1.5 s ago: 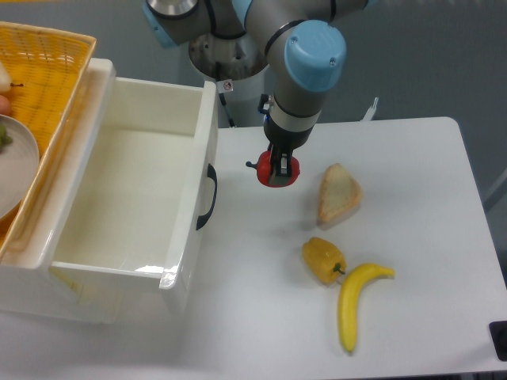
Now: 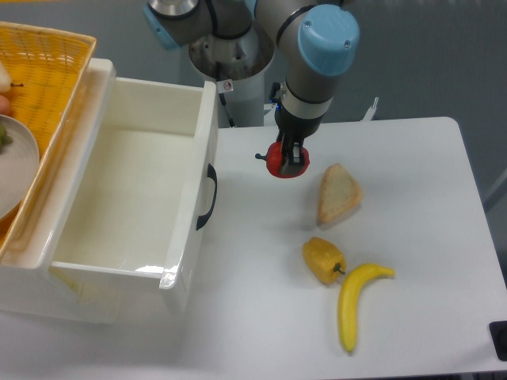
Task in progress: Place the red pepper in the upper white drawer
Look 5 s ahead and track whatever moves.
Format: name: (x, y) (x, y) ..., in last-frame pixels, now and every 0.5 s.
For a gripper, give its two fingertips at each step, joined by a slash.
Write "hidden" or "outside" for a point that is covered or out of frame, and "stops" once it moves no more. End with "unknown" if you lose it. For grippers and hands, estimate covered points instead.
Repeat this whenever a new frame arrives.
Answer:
red bell pepper: (287, 160) (273, 158) (258, 156) (238, 154) (199, 150) (166, 147) (155, 148) (148, 154) (145, 159) (142, 164) (140, 167)
gripper: (275, 167)/(275, 158) (275, 169)/(273, 160) (261, 174)/(256, 165) (237, 158)/(230, 150) (181, 152)/(173, 145) (156, 154)/(153, 148) (141, 155)/(139, 148) (137, 162)/(135, 155) (131, 165)/(130, 158) (128, 171)/(127, 165) (125, 177)/(124, 170)

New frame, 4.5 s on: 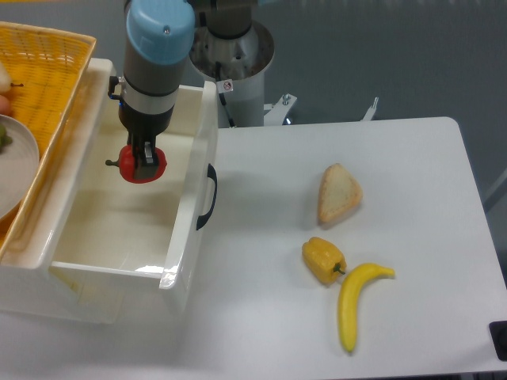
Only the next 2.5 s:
gripper: (128, 171)/(127, 165) (125, 177)/(124, 170) (121, 180)/(120, 172) (122, 182)/(121, 172) (124, 191)/(120, 161) (120, 192)/(116, 157)

